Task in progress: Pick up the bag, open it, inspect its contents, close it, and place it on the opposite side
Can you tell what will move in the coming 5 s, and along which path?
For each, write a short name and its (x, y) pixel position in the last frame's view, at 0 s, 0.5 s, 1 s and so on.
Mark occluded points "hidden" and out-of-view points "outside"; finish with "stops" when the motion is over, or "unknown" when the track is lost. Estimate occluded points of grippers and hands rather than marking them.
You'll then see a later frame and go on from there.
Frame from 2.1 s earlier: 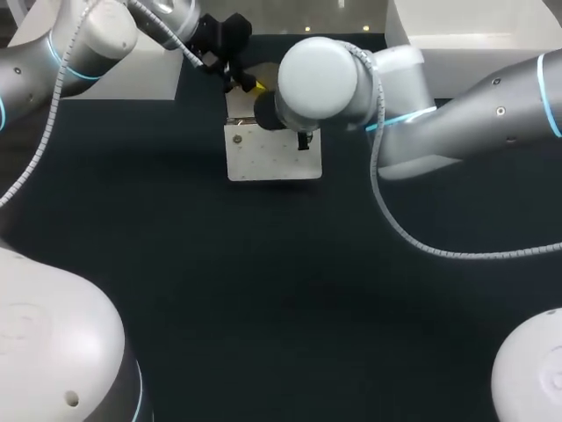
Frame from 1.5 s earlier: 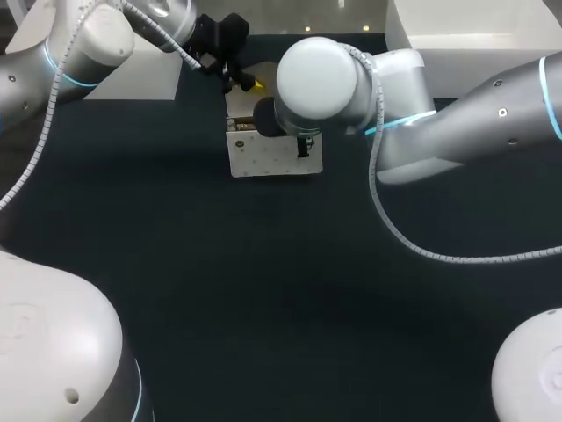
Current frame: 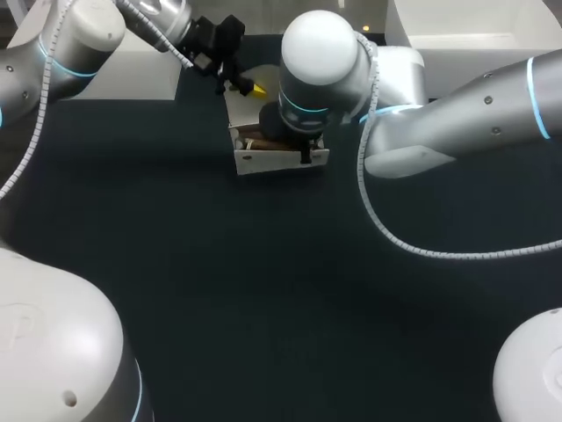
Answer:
white handbag: (277, 126) (278, 127) (278, 127) (278, 127) (278, 131) (277, 137) (277, 140) stops
robot's left gripper: (259, 89) (263, 90) (264, 90) (265, 90) (266, 89) (266, 94) (268, 95) (267, 98) (267, 99) (266, 99) (270, 109)
robot's right gripper: (301, 136) (299, 135) (299, 135) (299, 134) (299, 125) (303, 111) (304, 127) (304, 153) (302, 155) (302, 172) (302, 174)

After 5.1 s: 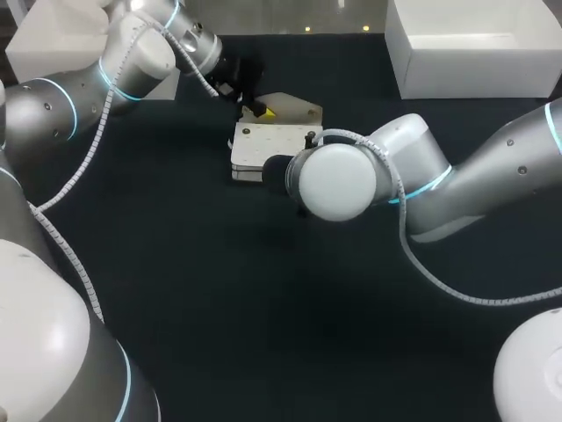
white handbag: (276, 143) (275, 146) (274, 149) (273, 151) (271, 152) (271, 157) (271, 158) stops
robot's left gripper: (270, 110) (269, 114) (269, 116) (268, 119) (266, 119) (263, 133) (259, 121) (258, 126) (257, 130) (255, 147) (256, 145)

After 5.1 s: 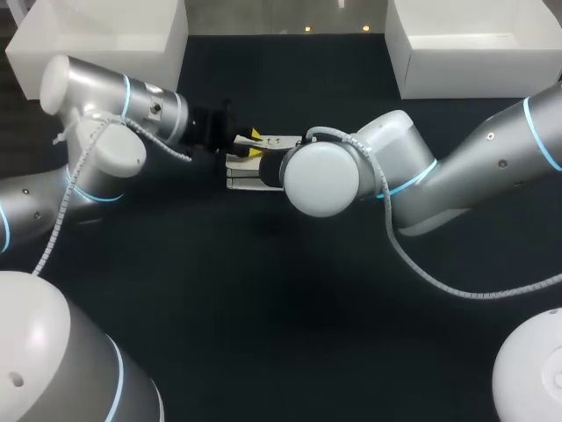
robot's left gripper: (256, 143) (256, 146) (255, 145) (257, 146) (255, 137) (238, 131) (216, 130) (219, 128) (210, 126) (210, 130) (208, 131)
robot's right gripper: (300, 166) (300, 166) (300, 166) (300, 167) (298, 164) (305, 146) (312, 131) (313, 129) (345, 123) (342, 129) (345, 129)

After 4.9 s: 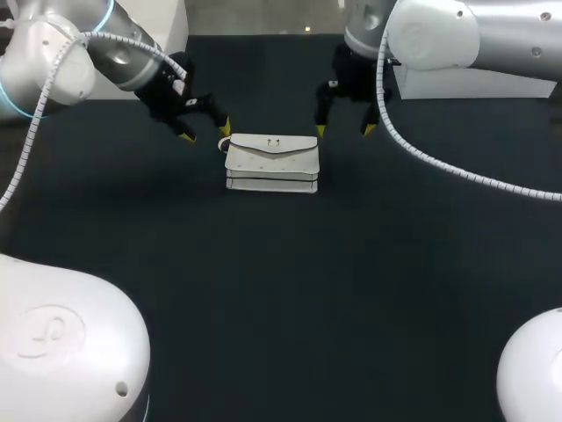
robot's left gripper: (207, 130) (200, 133) (206, 135) (209, 135) (220, 134) (224, 134) (221, 135) (229, 141) stops
robot's right gripper: (345, 129) (341, 124) (338, 132) (336, 137) (325, 141) (316, 142) (313, 144) (311, 145) stops

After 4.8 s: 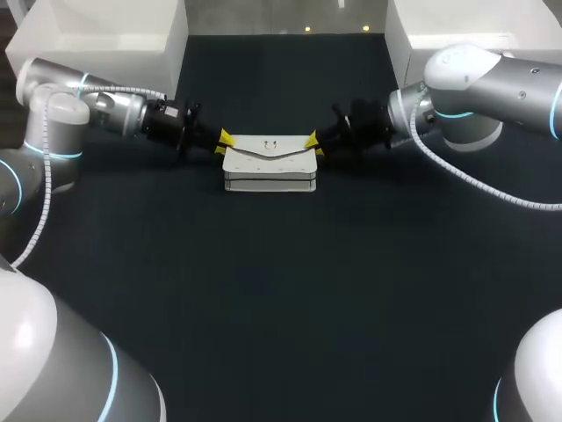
white handbag: (270, 163) (270, 164) (275, 163) (281, 161) (303, 159) (314, 160) (335, 156) (373, 151) (394, 147) (409, 143) (436, 138)
robot's left gripper: (227, 144) (217, 138) (197, 135) (187, 135) (172, 125) (166, 116) (160, 110) (150, 100) (145, 98) stops
robot's right gripper: (311, 148) (314, 146) (315, 157) (314, 161) (347, 155) (359, 153) (379, 148) (417, 144) (439, 141) (454, 137) (482, 132)

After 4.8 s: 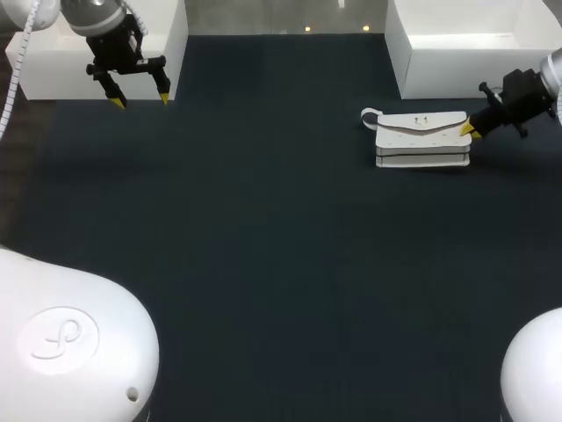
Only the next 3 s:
white handbag: (422, 140) (457, 136) (469, 130) (476, 125) (474, 126) (477, 123) (478, 116)
robot's right gripper: (468, 133) (503, 131) (522, 123) (522, 116) (520, 117) (522, 114) (523, 108)

